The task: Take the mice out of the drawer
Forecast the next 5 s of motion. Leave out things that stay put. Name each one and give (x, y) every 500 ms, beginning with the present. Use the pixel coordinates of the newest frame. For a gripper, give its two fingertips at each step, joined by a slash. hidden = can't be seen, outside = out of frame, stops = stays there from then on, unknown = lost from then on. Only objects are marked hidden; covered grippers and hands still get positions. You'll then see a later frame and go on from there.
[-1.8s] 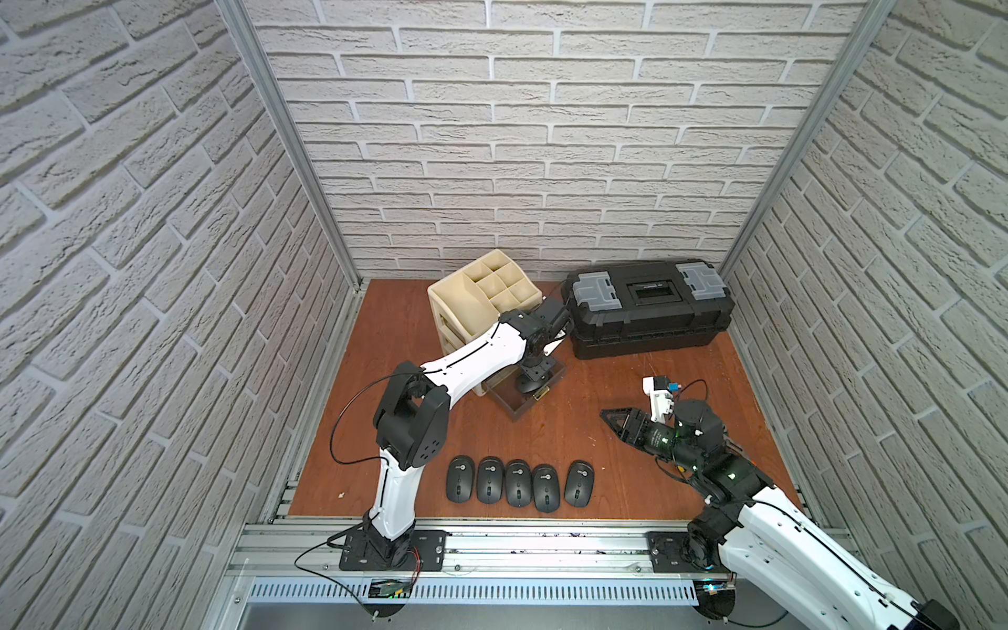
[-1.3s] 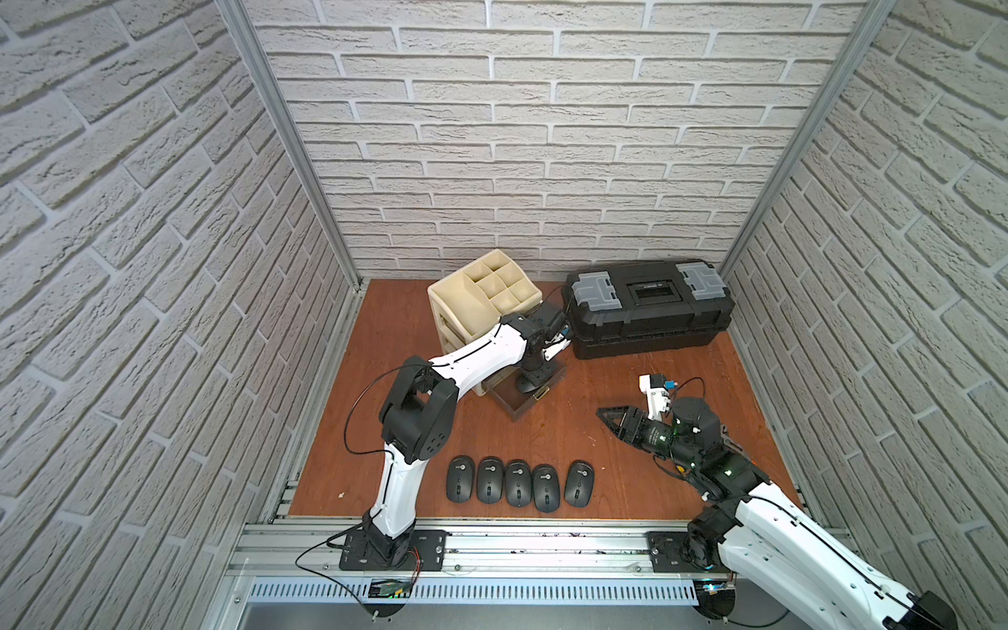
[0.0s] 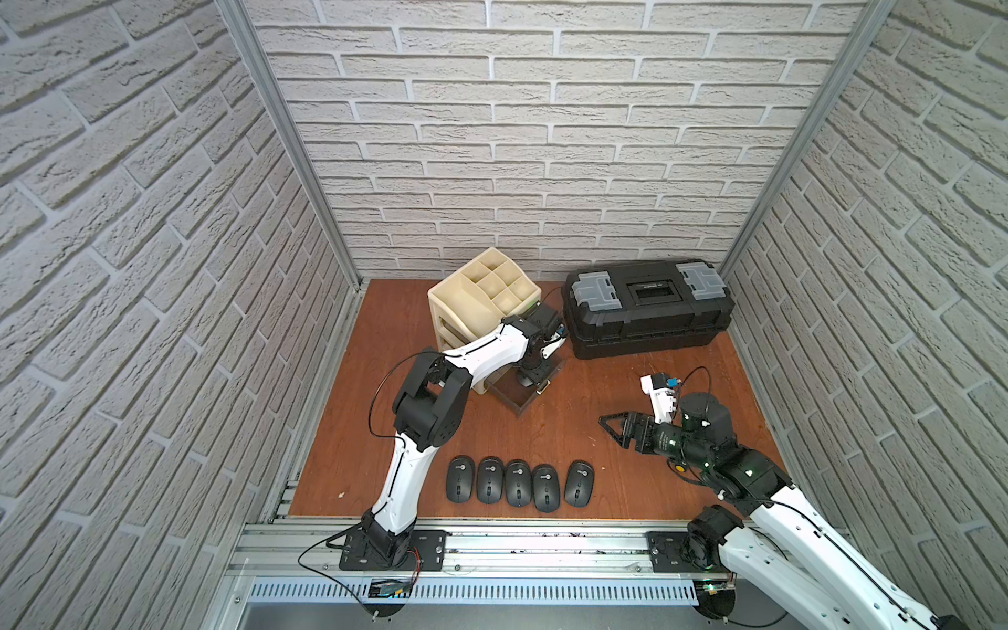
black computer mouse: (532, 373) (531, 372) (532, 370) (532, 370) (532, 370) (535, 369) (543, 367) (560, 375) hidden hidden hidden
robot's left gripper: (526, 363)/(542, 377) (521, 356)/(542, 375) (523, 355)/(545, 374) (525, 360)/(544, 376) (525, 361)/(541, 375) (524, 357)/(540, 372) (527, 353)/(543, 371) (536, 358)/(557, 373) (562, 400)/(588, 411) (593, 444)/(621, 452) (606, 472)/(634, 478)
robot's right gripper: (600, 420)/(621, 424) (601, 420)/(622, 423) (602, 420)/(622, 423) (602, 420)/(622, 423) (603, 421)/(623, 425) (602, 420)/(623, 425) (603, 420)/(624, 424) (624, 429)/(649, 423) (667, 476)/(691, 456) (690, 520)/(716, 492) (691, 527)/(718, 497)

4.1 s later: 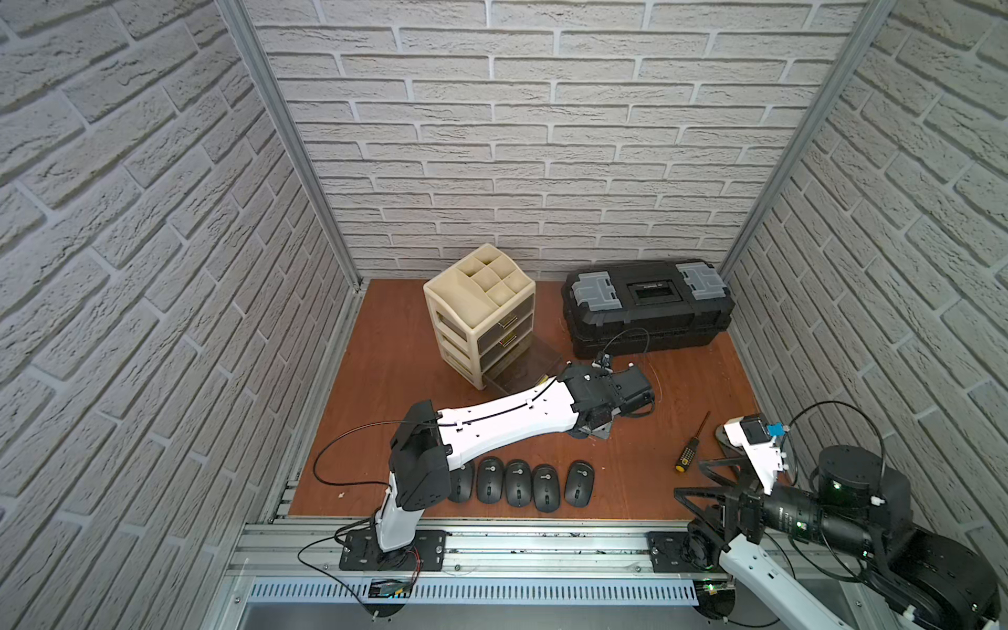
robot's left gripper: (568, 408)/(596, 418) (598, 452)/(626, 460) (604, 476)/(632, 481) (591, 486)/(618, 491) (589, 482)/(620, 487) (597, 466)/(640, 475) (596, 399)/(642, 415) (519, 316)/(560, 327) (432, 267)/(473, 271) (437, 282)/(473, 284) (444, 283)/(478, 285)
robot's right gripper: (675, 490)/(698, 466) (693, 523)/(718, 494) (691, 527)/(718, 498) (691, 529)/(716, 500) (688, 528)/(714, 500) (684, 527)/(707, 497) (684, 477)/(701, 453) (623, 410)/(648, 406) (577, 378)/(598, 384) (543, 361)/(545, 362) (556, 378)/(557, 379)

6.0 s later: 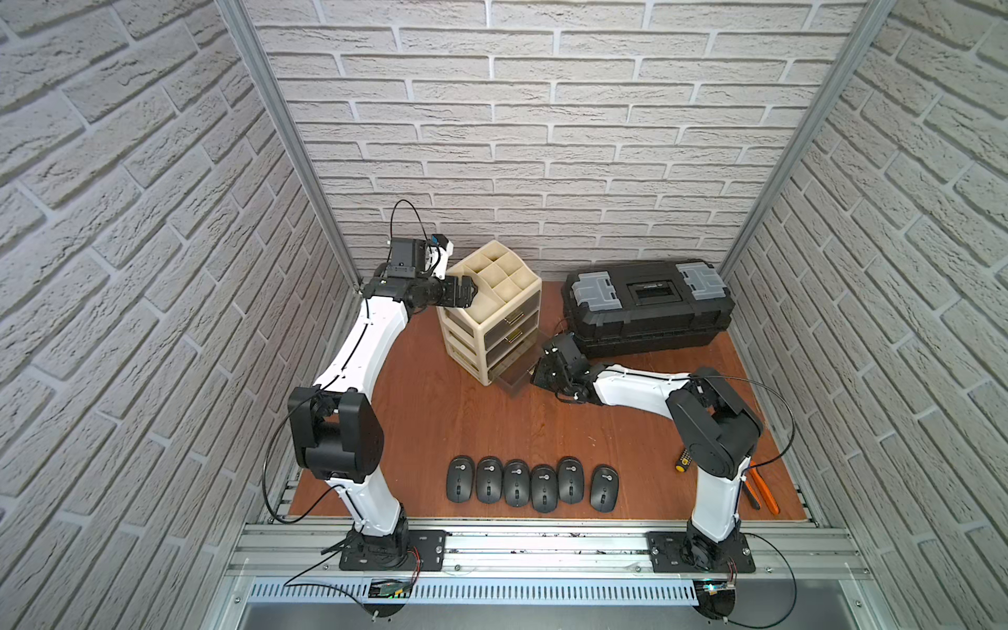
beige drawer organizer: (488, 310) (488, 310) (488, 310) (487, 309) (489, 309) (497, 310) (509, 313) stops
translucent brown drawer: (517, 361) (504, 353) (498, 350) (493, 347) (494, 346) (500, 347) (511, 350) stops
robot's left gripper: (444, 288)/(478, 290) (444, 289)/(477, 290) (442, 289)/(475, 289) (442, 289)/(475, 289) (443, 288)/(474, 286) (454, 288)/(483, 285) (477, 292)/(506, 292) (438, 260)/(478, 264) (382, 361)/(422, 352) (384, 361)/(422, 355) (394, 344)/(432, 344)
robot's right gripper: (536, 374)/(537, 374) (524, 363)/(525, 364) (519, 357)/(520, 357) (514, 355)/(515, 355) (510, 358)/(512, 359) (520, 349)/(533, 351) (530, 357)/(557, 357) (556, 356)/(589, 350) (623, 358)/(666, 355) (640, 374)/(682, 374) (654, 371)/(695, 375)

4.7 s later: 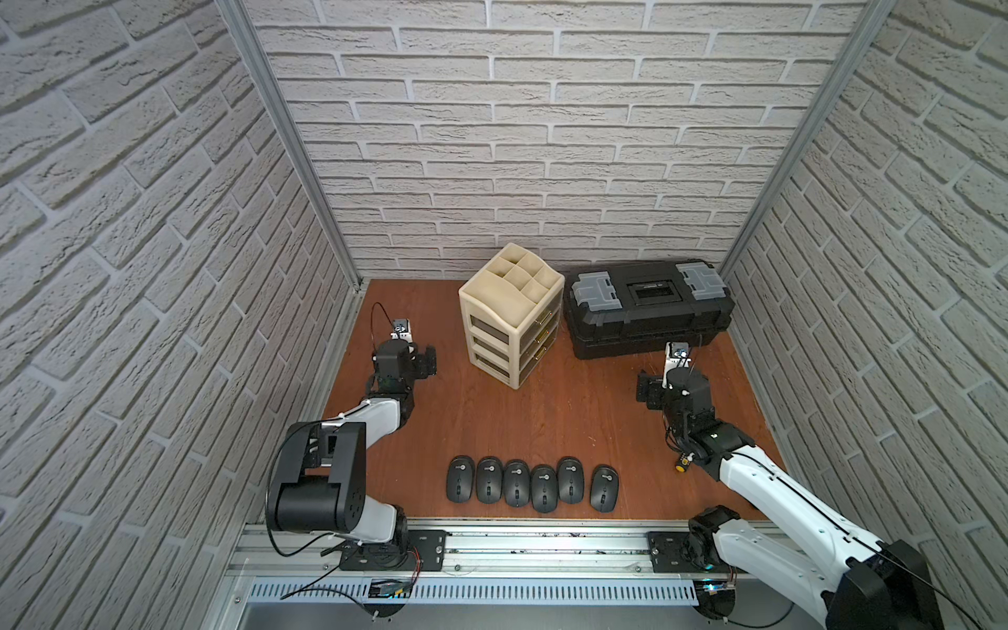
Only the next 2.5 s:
robot's left gripper: (389, 350)/(426, 348) (394, 338)/(433, 340) (384, 347)/(422, 347) (385, 353)/(423, 353) (384, 377)/(420, 374) (384, 372)/(420, 369)

